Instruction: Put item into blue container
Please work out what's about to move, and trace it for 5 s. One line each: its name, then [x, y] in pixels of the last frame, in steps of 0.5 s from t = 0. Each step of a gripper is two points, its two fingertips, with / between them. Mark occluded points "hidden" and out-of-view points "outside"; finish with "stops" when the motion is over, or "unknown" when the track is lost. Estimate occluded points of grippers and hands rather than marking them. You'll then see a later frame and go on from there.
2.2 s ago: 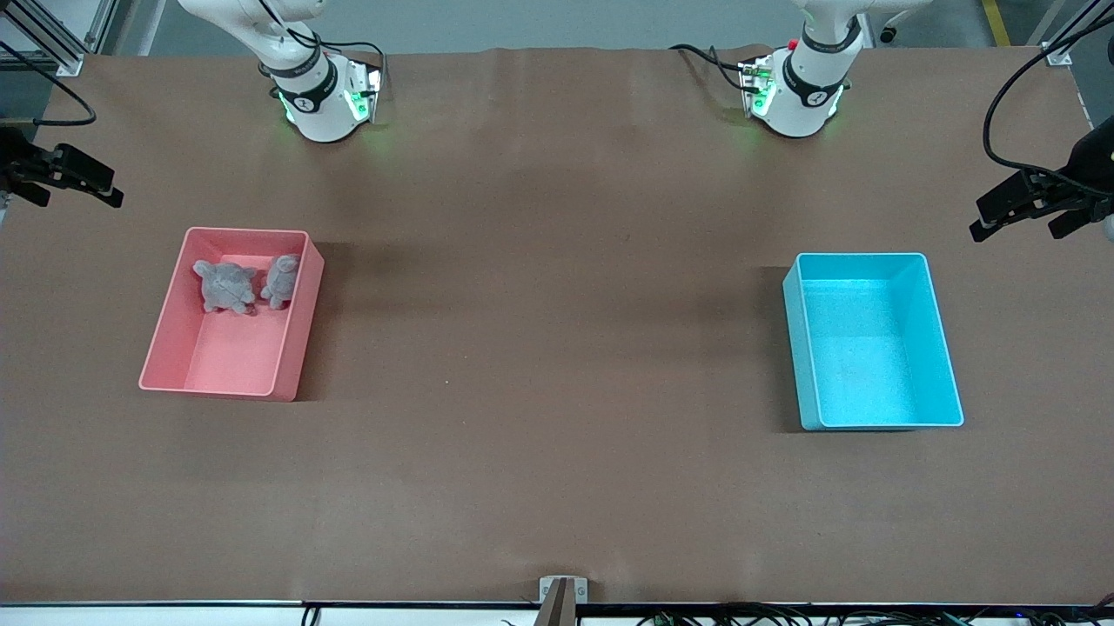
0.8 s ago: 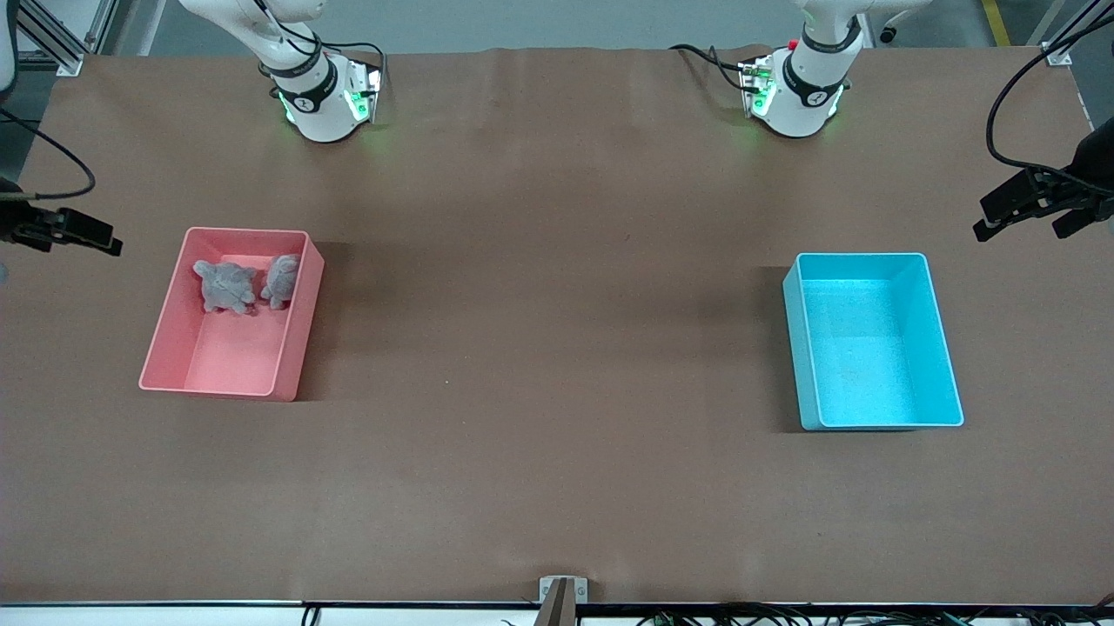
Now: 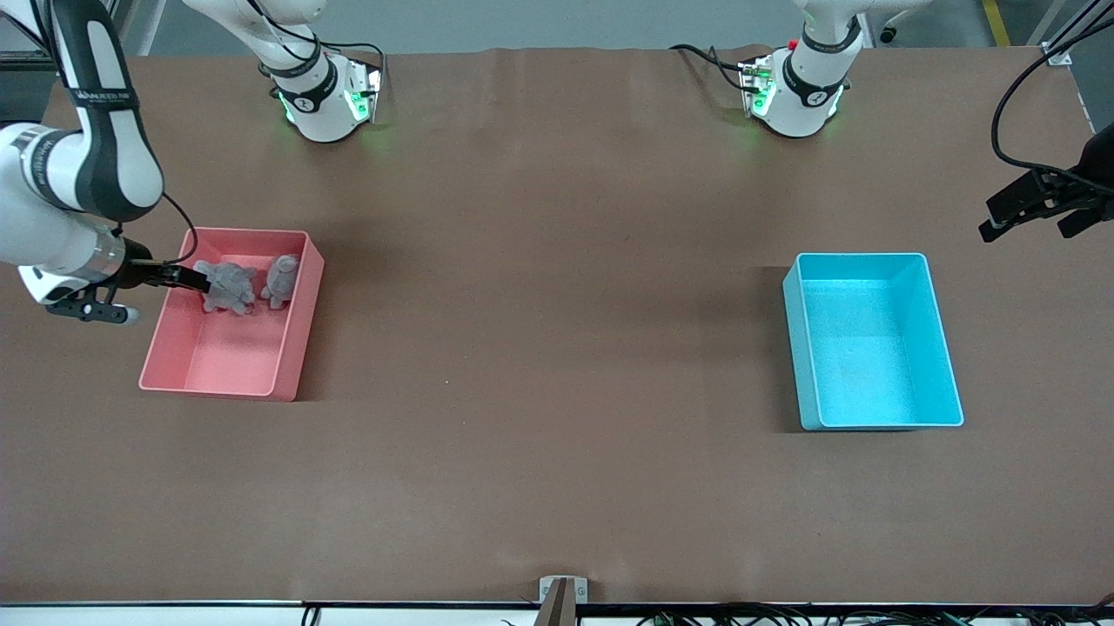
robot's right gripper: [158, 281]/[205, 287] [186, 281]/[229, 288] [196, 288]/[238, 295] [199, 287]/[239, 294] [199, 287]/[238, 294] [200, 287]/[239, 294] [220, 287]/[258, 293] [223, 284]/[261, 291] [235, 281]/[258, 285] [240, 283]/[251, 285] [193, 288]/[205, 290]

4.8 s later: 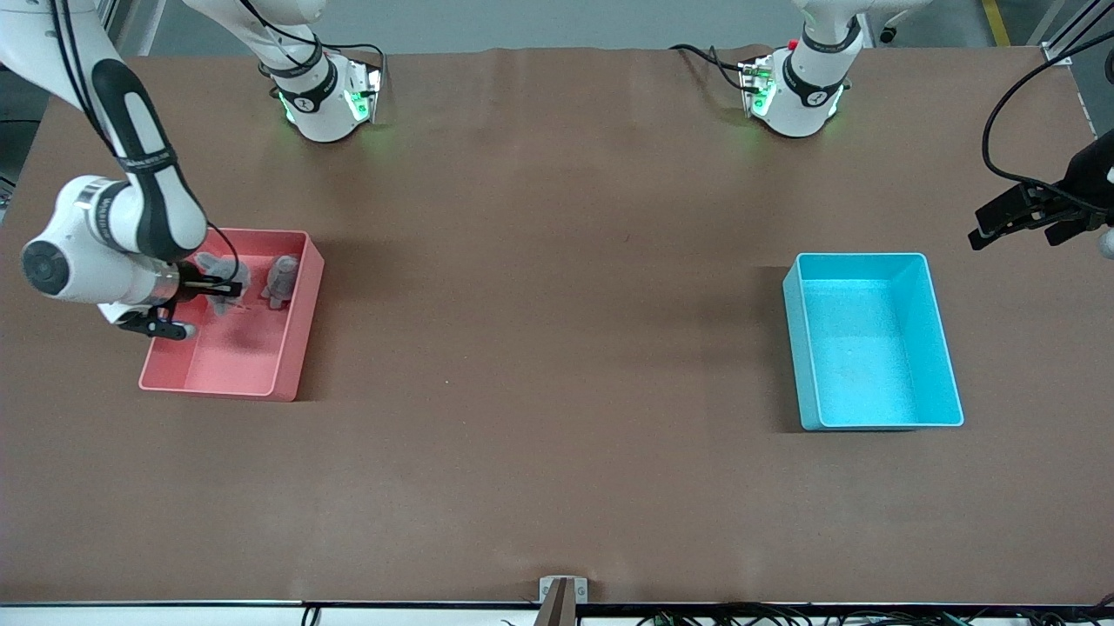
grey plush toy: [221, 282] [199, 290] [349, 313] [469, 332] [526, 342] [539, 345] stops
robot's left gripper: [974, 244]/[1046, 240] [974, 245]/[1045, 240] [970, 247]/[1040, 242] [945, 249]/[1012, 245] [905, 265]/[968, 264] [862, 291]/[922, 288] [813, 312]/[870, 305] [747, 331]/[801, 320] [640, 332]/[694, 333] [545, 325]/[594, 337] [509, 325]/[554, 342]
robot's right gripper: [225, 285]/[236, 287] [200, 296]/[213, 300] [343, 313]/[355, 320] [473, 336]/[483, 345] [532, 336]/[539, 344] [527, 334]/[547, 356] [498, 349]/[532, 378] [366, 354]/[408, 381] [228, 319]/[268, 343] [227, 286]/[262, 310] [252, 274]/[282, 298]

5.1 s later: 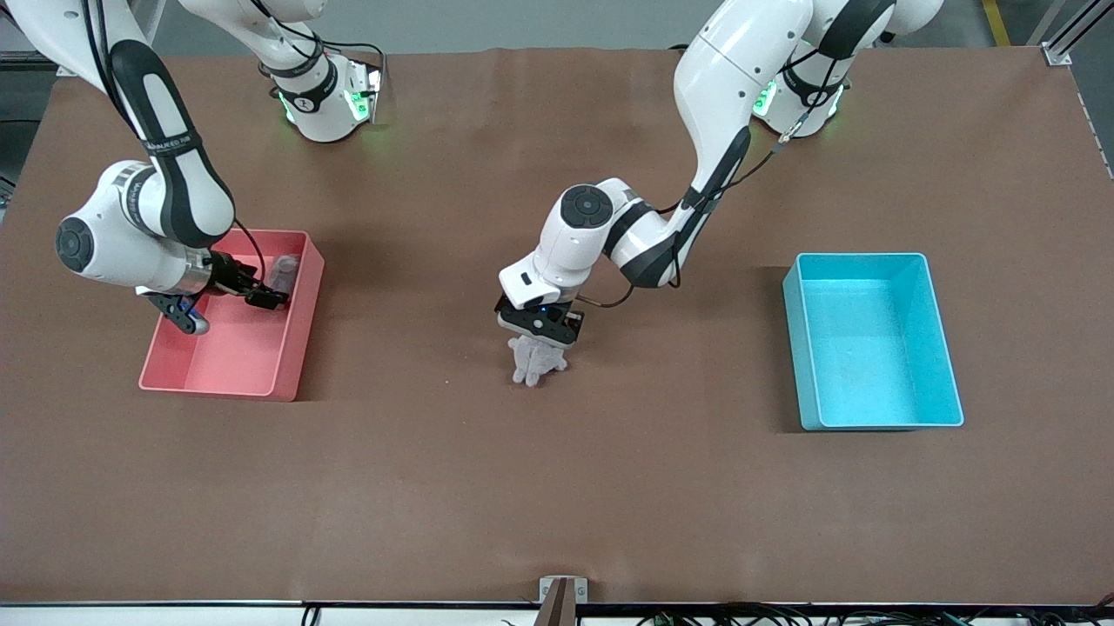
grey plush toy: [538, 353] [538, 354] [540, 358] [541, 365] [539, 372] [582, 379] [701, 358] [790, 344] [841, 344] [874, 344] [873, 343]
grey plush toy: [280, 280] [282, 279] [287, 276] [287, 274] [287, 273] [287, 273] [286, 273] [275, 277] [258, 284] [284, 292] [385, 302]
robot's left gripper: [508, 326]/[552, 342] [522, 338]/[566, 353] [526, 343]/[569, 357] [528, 351]/[558, 360] [535, 361]/[546, 363] [573, 367]/[584, 368] [699, 337]/[711, 335] [838, 315]/[849, 313] [884, 324]/[894, 322] [867, 339]/[876, 336] [864, 340]/[876, 337]
robot's right gripper: [255, 272]/[284, 297] [266, 268]/[294, 293] [278, 265]/[306, 291] [279, 266]/[306, 290] [285, 270]/[306, 287] [289, 272]/[304, 285] [290, 275]/[299, 282] [276, 285]/[285, 290] [249, 291]/[259, 296] [265, 295]/[275, 302] [387, 304]/[396, 313]

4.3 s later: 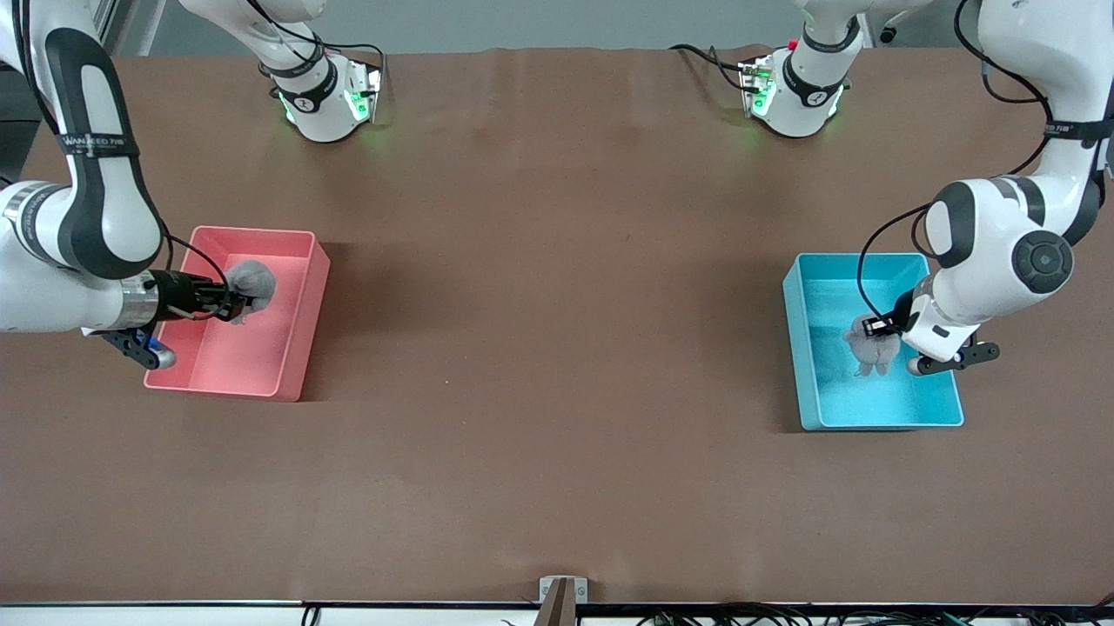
grey plush toy: [247, 289] [348, 298] [449, 308] [537, 317] stops
robot's left gripper: [871, 335]/[881, 332] [866, 340]/[876, 338] [858, 346]/[890, 338] [855, 331]/[903, 322] [835, 306]/[889, 302] [767, 295]/[822, 290] [650, 293]/[702, 284] [561, 304]/[607, 290] [528, 318]/[572, 306] [526, 317]/[569, 306] [519, 327]/[562, 316]
robot's right gripper: [243, 292]/[253, 298] [345, 298]/[354, 307] [465, 310]/[472, 319] [527, 314]/[533, 324] [526, 309]/[544, 334] [469, 341]/[501, 374] [313, 344]/[363, 364] [152, 328]/[210, 334] [77, 309]/[137, 312] [53, 312]/[118, 314] [84, 305]/[147, 306]

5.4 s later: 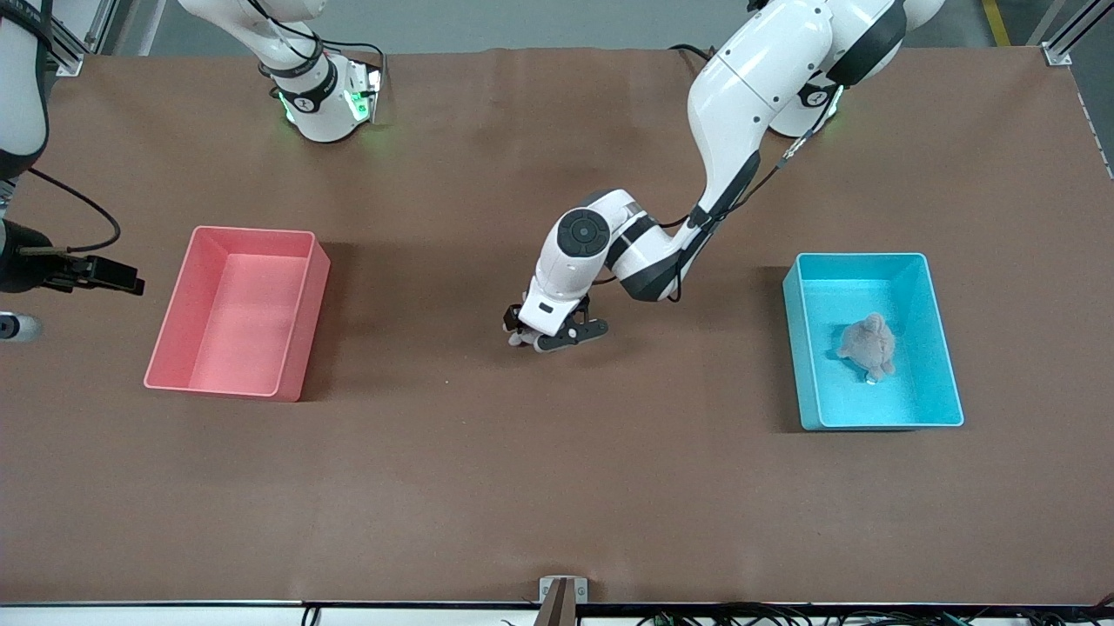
grey plush toy: [536, 323] [536, 325] [536, 327] [568, 330] [670, 332] [751, 338] [824, 344] [841, 350] stops
robot's left gripper: [519, 329]/[561, 318] [516, 323]/[556, 313] [527, 324]/[541, 320] [547, 329]/[559, 324] [665, 325]/[679, 320] [809, 334]/[820, 331] [842, 340]/[854, 338] [839, 343]/[858, 339] [847, 345]/[897, 339] [898, 331]/[954, 326] [969, 277]/[1035, 269]
robot's right gripper: [75, 285]/[140, 287] [67, 247]/[133, 249] [60, 216]/[127, 218] stops

